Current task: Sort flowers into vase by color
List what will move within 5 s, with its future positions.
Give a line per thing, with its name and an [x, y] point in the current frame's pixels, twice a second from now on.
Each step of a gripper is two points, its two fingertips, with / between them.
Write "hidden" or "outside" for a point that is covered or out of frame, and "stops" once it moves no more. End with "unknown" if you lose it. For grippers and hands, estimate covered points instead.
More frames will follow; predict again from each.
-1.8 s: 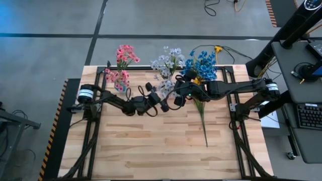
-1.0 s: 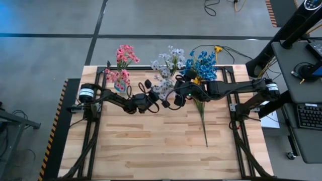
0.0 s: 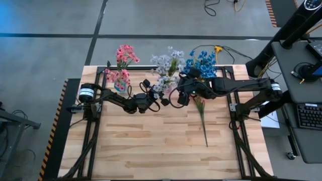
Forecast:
pink flower stem: [201, 108] [201, 108] [201, 108] [201, 108] [201, 108] [201, 108] [201, 108] [201, 108] [201, 108] [200, 109] [195, 118]
robot's left gripper: [165, 81]/[166, 82] [165, 82]/[166, 83] [165, 82]/[167, 84] [161, 82]/[166, 87] [157, 87]/[162, 92] [155, 96]/[160, 102] [152, 111]/[153, 119] [149, 110]/[150, 118] stops
robot's right gripper: [177, 88]/[180, 79] [180, 91]/[184, 82] [181, 92]/[184, 84] [181, 92]/[184, 84] [188, 95]/[193, 87] [196, 108]/[201, 102] [199, 117]/[206, 112] [195, 115]/[202, 112] [198, 116]/[204, 112] [199, 117]/[201, 116] [202, 122]/[202, 122]

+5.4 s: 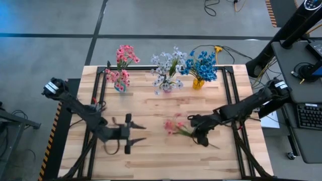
pink flower stem: [184, 132] [181, 131] [174, 130] [166, 131] [164, 132] [162, 131] [161, 130] [153, 125] [138, 110] [127, 93] [126, 84]
robot's left gripper: [147, 128]/[147, 136] [144, 125]/[145, 134] [153, 122]/[155, 135] [162, 122]/[166, 134] [165, 124]/[167, 132] [166, 126]/[167, 127] [166, 125]/[166, 125] [157, 118]/[157, 118] [139, 105]/[139, 105] [126, 86]/[127, 86] [126, 76]/[126, 76]
robot's right gripper: [191, 136]/[191, 136] [176, 139]/[176, 139] [170, 134]/[170, 134] [163, 134]/[163, 134] [163, 132]/[163, 132] [163, 132]/[163, 132] [165, 134]/[164, 128] [172, 130]/[170, 122] [172, 127]/[171, 119] stops

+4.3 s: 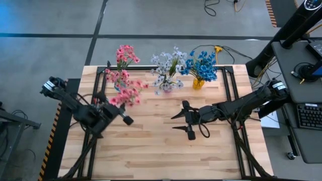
pink flower stem: [127, 97] [126, 87] [125, 78] [124, 69] [123, 69] [121, 69] [121, 71] [120, 73] [120, 75] [122, 78] [124, 80]
robot's left gripper: [130, 94]/[131, 95] [126, 78]/[126, 79] [124, 72]/[125, 72] [124, 67]/[124, 67] [122, 68]/[122, 68] [121, 69]/[121, 69] [121, 70]/[122, 70] [118, 69]/[123, 71] [115, 71]/[124, 74] [116, 74]/[124, 77] [117, 76]/[126, 80]

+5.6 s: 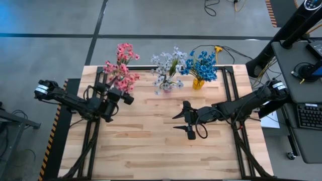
pink flower stem: [126, 82] [128, 86] [130, 87] [130, 87] [130, 88] [130, 89] [131, 90] [131, 92] [132, 93] [131, 91] [130, 90]
robot's left gripper: [117, 77]/[127, 82] [118, 80]/[129, 86] [119, 81]/[130, 88] [120, 82]/[131, 88] [121, 83]/[132, 91] [122, 86]/[133, 94] [122, 89]/[133, 97] [122, 92]/[133, 101] [122, 91]/[133, 101] [119, 88]/[130, 98] [116, 84]/[127, 93]

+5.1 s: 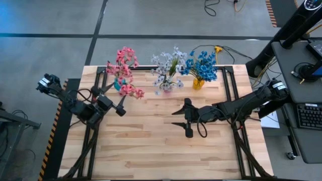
robot's left gripper: [115, 83]/[127, 93] [110, 79]/[122, 88] [108, 77]/[119, 85] [105, 75]/[116, 83] [98, 65]/[110, 75] [118, 95]/[128, 107] [119, 133]/[126, 148] [144, 146]/[145, 160] [139, 119]/[143, 127] [129, 104]/[135, 110] [118, 92]/[125, 97]

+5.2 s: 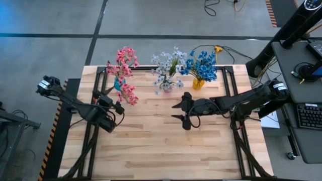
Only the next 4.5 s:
pink flower stem: [126, 93] [126, 93] [126, 93] [125, 91] [125, 89] [123, 86] [121, 82] [121, 81] stops
robot's left gripper: [115, 87]/[123, 93] [115, 87]/[124, 92] [118, 86]/[127, 91] [118, 82]/[125, 86] [120, 82]/[122, 84] [119, 80]/[121, 81] [117, 78]/[119, 79] stops
robot's right gripper: [171, 115]/[172, 108] [171, 108]/[172, 101] [170, 106]/[171, 99] stops

